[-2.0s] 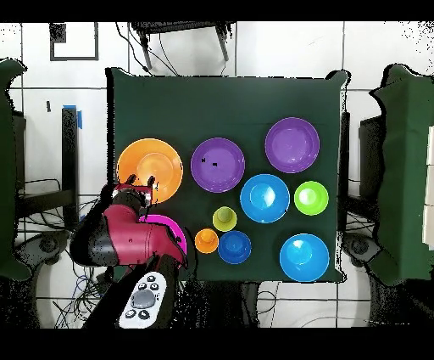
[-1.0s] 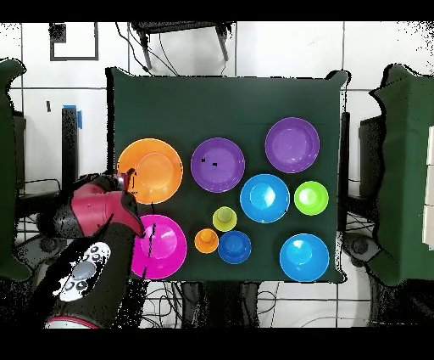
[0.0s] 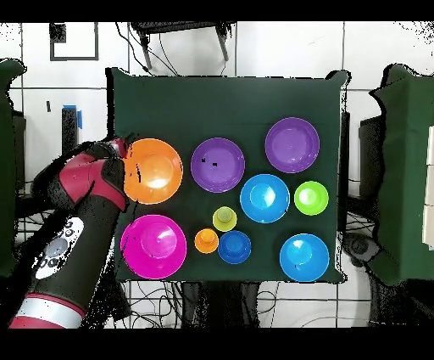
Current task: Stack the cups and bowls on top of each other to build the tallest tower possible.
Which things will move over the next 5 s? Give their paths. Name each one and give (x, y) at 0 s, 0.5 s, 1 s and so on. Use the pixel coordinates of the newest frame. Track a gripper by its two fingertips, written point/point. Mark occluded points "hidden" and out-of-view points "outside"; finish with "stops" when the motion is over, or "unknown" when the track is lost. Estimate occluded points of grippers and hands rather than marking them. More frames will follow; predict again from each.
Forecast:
large orange bowl: (150, 170) (150, 170) (150, 170) (150, 170) (151, 171) (155, 171) (156, 172) (157, 172) (158, 172) stops
gripper: (117, 137)/(129, 135) (112, 138)/(124, 136) (106, 151)/(117, 149) (106, 162)/(116, 161) (117, 167)/(126, 167) (120, 166)/(130, 166) (121, 164)/(131, 165) (122, 162)/(132, 163) (128, 158)/(139, 160) (133, 165)/(144, 168) (126, 179)/(136, 182)

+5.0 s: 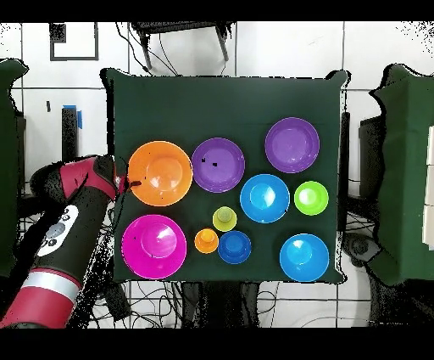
large orange bowl: (160, 173) (155, 183) (146, 178) (141, 175) (141, 175) (140, 173) (142, 163) (135, 151) (124, 140) (114, 136) (97, 146)
gripper: (126, 179)/(136, 182) (120, 173)/(130, 175) (111, 165)/(121, 167) (113, 166)/(115, 166) (114, 164)/(114, 164) (113, 162)/(114, 162) (115, 148)/(115, 148) (108, 136)/(108, 136) (98, 117)/(98, 117) (96, 116)/(96, 116) (84, 128)/(84, 128)

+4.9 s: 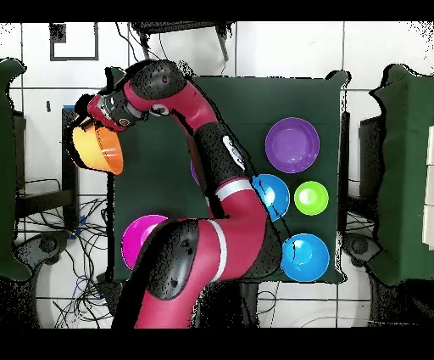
large orange bowl: (98, 144) (89, 160) (89, 174) (92, 174) (93, 163) (102, 159) (118, 160) (127, 157) (125, 154) (124, 149) (126, 143)
gripper: (85, 127)/(85, 127) (72, 143)/(72, 143) (82, 159)/(82, 159) (86, 157)/(86, 157) (88, 145)/(88, 145) (98, 143)/(98, 143) (114, 147)/(114, 147) (126, 141)/(126, 141) (123, 135)/(123, 135) (119, 122)/(119, 122) (116, 115)/(116, 115)

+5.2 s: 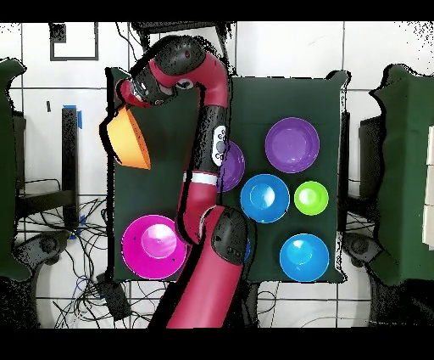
large orange bowl: (128, 139) (133, 136) (148, 146) (146, 155) (145, 156) (145, 156) (148, 154) (152, 151) (153, 149) (152, 147) (155, 138)
gripper: (118, 110)/(118, 110) (122, 107)/(122, 107) (130, 127)/(130, 127) (135, 139)/(135, 139) (134, 140)/(134, 140) (136, 139)/(136, 139) (139, 138)/(139, 138) (139, 135)/(146, 141) (140, 130)/(148, 135) (138, 123)/(146, 127) (142, 109)/(151, 112)

